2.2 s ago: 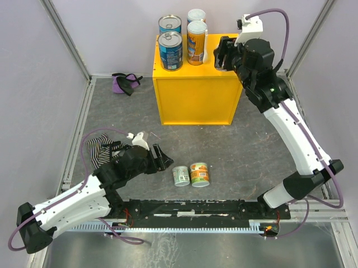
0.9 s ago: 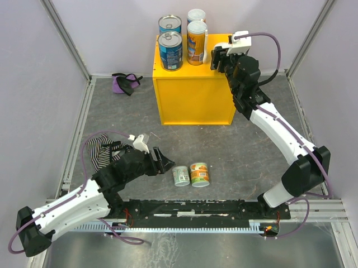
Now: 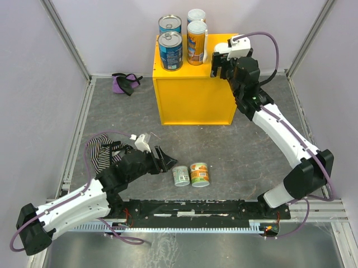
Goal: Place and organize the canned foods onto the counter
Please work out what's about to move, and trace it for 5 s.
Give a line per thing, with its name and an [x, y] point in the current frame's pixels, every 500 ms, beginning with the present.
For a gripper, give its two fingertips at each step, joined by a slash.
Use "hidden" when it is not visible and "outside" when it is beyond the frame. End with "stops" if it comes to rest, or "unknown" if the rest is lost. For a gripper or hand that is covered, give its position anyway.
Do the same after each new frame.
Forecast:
small orange can with white lid: [222, 56] [222, 56] [220, 54] [218, 52] [218, 51] [217, 49] [216, 44] [216, 39] [216, 36] stops
robot's right gripper: [213, 60]/[235, 57] [222, 58]/[237, 57] [225, 60]/[229, 60] [220, 59]/[223, 58] [218, 61]/[224, 60] [212, 56]/[218, 56] [209, 51]/[216, 51] [213, 48]/[220, 48] [214, 46]/[221, 46] [215, 49]/[223, 49] [228, 67]/[241, 66]

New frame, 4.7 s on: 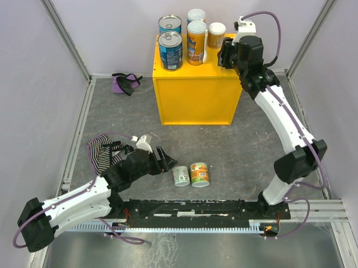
robot's left gripper: [165, 164]/[177, 161] [166, 168]/[177, 164] [162, 174]/[172, 167] [158, 174]/[166, 166] [155, 175]/[163, 167] [154, 175]/[161, 168] stops
robot's right gripper: [219, 53]/[229, 53] [226, 90]/[239, 89] [199, 145]/[211, 142] [180, 169]/[194, 166] [169, 173]/[185, 170] [173, 173]/[188, 170] stops

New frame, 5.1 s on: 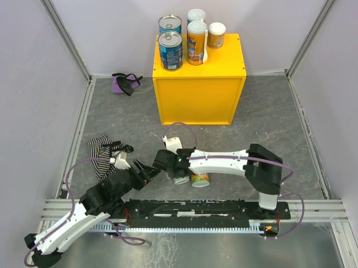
small pale green can: [180, 174] [179, 166] [187, 151] [188, 128] [208, 95] [221, 67] [222, 56] [216, 55] [220, 59] [221, 60] [223, 59]
robot's left gripper: [152, 177]/[160, 169] [152, 174]/[159, 167] [148, 168]/[156, 160] [148, 167]/[156, 160] [149, 165]/[157, 159] [152, 159]/[161, 154] [153, 153]/[164, 150] [152, 151]/[163, 149] stops
robot's right gripper: [173, 174]/[187, 169] [171, 166]/[186, 160] [178, 147]/[193, 138] [179, 125]/[197, 117] [196, 93]/[217, 88] [213, 62]/[234, 60] [216, 52]/[235, 51] [209, 51]/[226, 50] [213, 57]/[231, 55] stops

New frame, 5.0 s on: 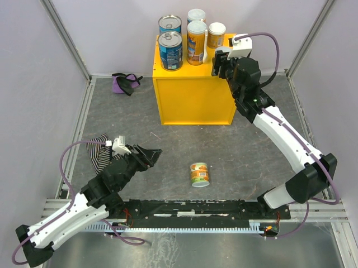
small pale green can: [223, 59] [220, 54] [218, 51] stops
robot's left gripper: [152, 153]/[161, 149] [153, 153]/[162, 149] [153, 153]/[162, 149] [153, 153]/[162, 149] [153, 153]/[162, 149] [154, 154]/[163, 150] [156, 155]/[164, 151] [159, 157]/[168, 153] [160, 160]/[168, 156] stops
robot's right gripper: [214, 58]/[232, 56] [213, 52]/[230, 50] [210, 50]/[227, 48] [210, 50]/[227, 48] [207, 59]/[228, 57] [210, 66]/[232, 64] [203, 92]/[225, 87] [199, 135]/[219, 131] [195, 159]/[215, 159] [192, 167]/[211, 167] [191, 169]/[210, 170]

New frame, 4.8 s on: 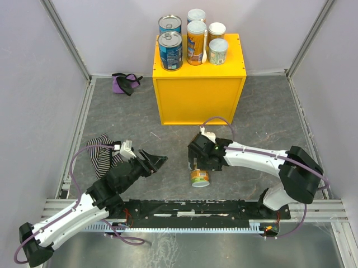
orange and green labeled can: [200, 174] [200, 174] [200, 174] [199, 170] [197, 153] [198, 133] [207, 110] [223, 85] [236, 68] [240, 62] [241, 58]
robot's right gripper: [191, 169]/[211, 170] [190, 170]/[209, 169] [190, 169]/[207, 168] [189, 165]/[206, 162] [190, 153]/[206, 148] [188, 136]/[206, 129] [205, 103]/[226, 99] [220, 73]/[243, 71] [229, 58]/[252, 58] [233, 52]/[255, 53] [235, 46]/[256, 48]

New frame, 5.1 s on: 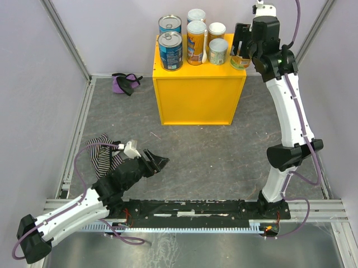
orange and green labeled can: [241, 56] [239, 51] [237, 49] [236, 47] stops
robot's right gripper: [235, 44]/[256, 46] [234, 38]/[254, 40] [231, 35]/[251, 37] [230, 32]/[249, 35] [228, 32]/[248, 33] [228, 32]/[248, 33] [224, 32]/[245, 33] [223, 31]/[244, 33] [224, 30]/[245, 32] [226, 28]/[248, 30] [234, 31]/[257, 33]

